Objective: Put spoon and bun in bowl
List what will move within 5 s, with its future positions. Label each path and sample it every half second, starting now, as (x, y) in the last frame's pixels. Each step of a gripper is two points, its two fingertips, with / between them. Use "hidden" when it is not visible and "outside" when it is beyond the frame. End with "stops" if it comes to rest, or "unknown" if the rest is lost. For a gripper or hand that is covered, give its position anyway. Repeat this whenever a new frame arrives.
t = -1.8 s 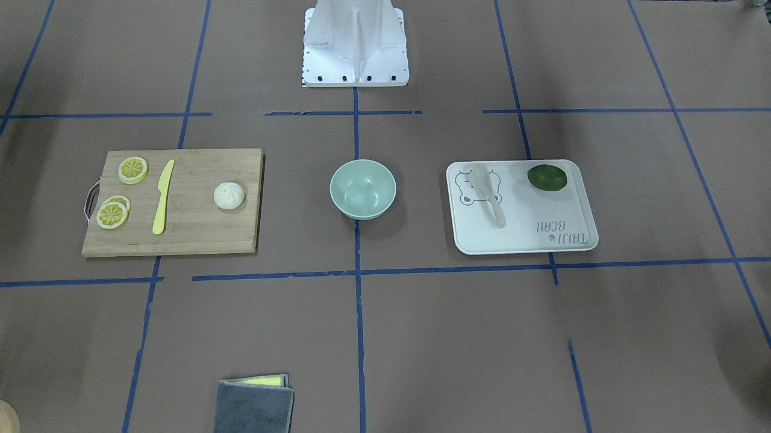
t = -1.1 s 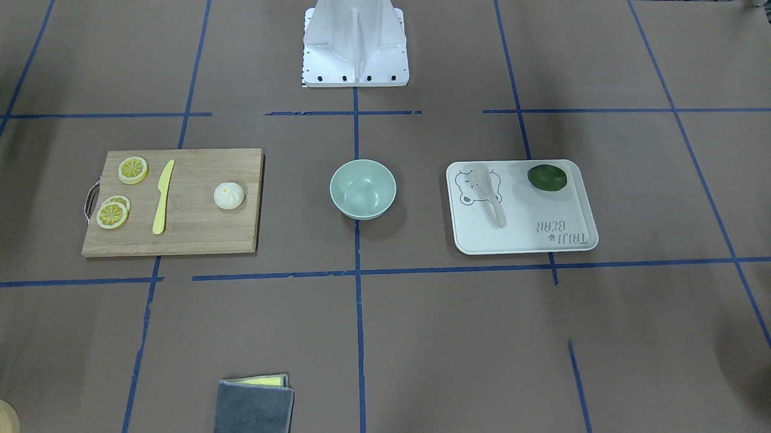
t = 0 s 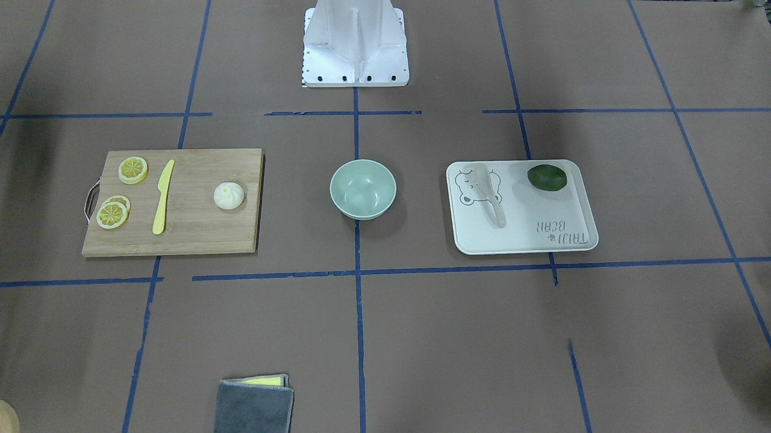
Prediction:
white spoon: (488, 192) (488, 192) (488, 192) (488, 192) (488, 192) (488, 192) (488, 192) (487, 193) (487, 194) (458, 195) (420, 198)
robot's left gripper: outside outside/(730, 190) (656, 223)/(605, 203) (570, 221)/(524, 215) (521, 214)/(487, 217) (508, 211)/(480, 214) (506, 212)/(483, 216) (504, 214)/(485, 216) (491, 213)/(484, 214) (460, 213)/(453, 216) (405, 214)/(398, 217)
robot's right gripper: outside (1, 233)/outside (31, 233)/outside (34, 232)/outside stops

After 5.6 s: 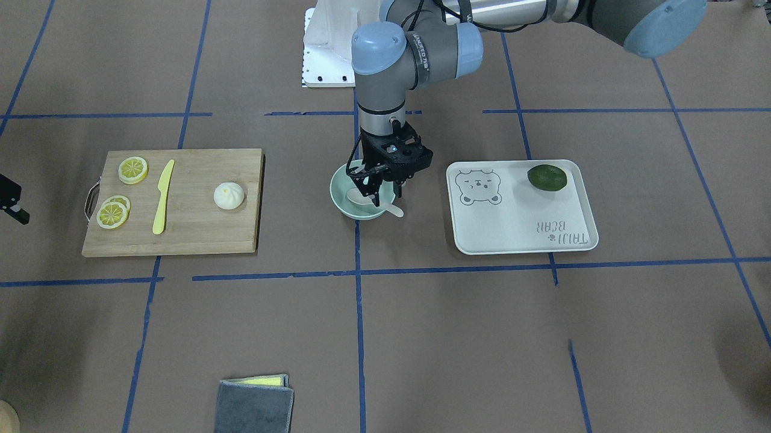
white round bun: (229, 195) (229, 195) (229, 195) (229, 195) (229, 195) (229, 195) (229, 195) (229, 195) (232, 194) (270, 189) (308, 183)
robot's left gripper: (395, 202)/(377, 209) (438, 185)/(394, 188) (553, 208)/(500, 199) (768, 221)/(702, 209) outside outside stops
robot's right gripper: (40, 230)/outside (71, 226)/(22, 249) (148, 206)/(102, 226) (233, 192)/(184, 201) (264, 182)/(217, 190) (261, 190)/(216, 197) (258, 208)/(218, 214) (250, 210)/(215, 215) (242, 211)/(224, 213) (241, 209)/(236, 210) (288, 194)/(282, 195)

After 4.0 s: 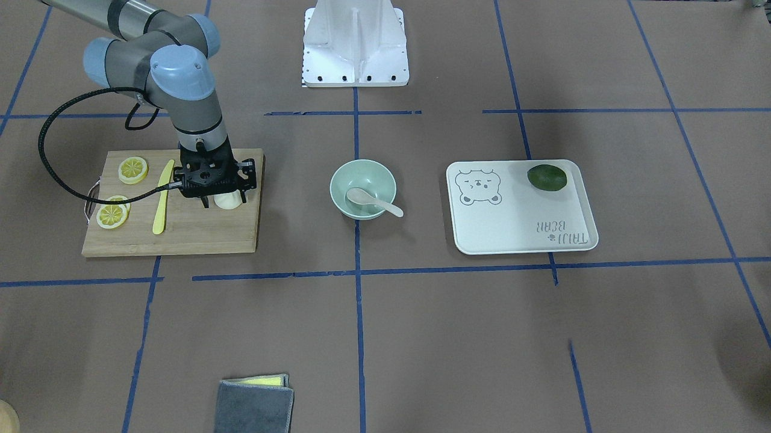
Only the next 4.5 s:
white round bun: (229, 195) (267, 189) (305, 183) (339, 185) (353, 198) stops
robot's right gripper: (243, 211)/(223, 214) (240, 210)/(235, 210) (282, 196)/(277, 197) (346, 194)/(342, 194) (364, 193)/(339, 193) (327, 205)/(280, 211) (165, 228)/(110, 246) outside outside outside

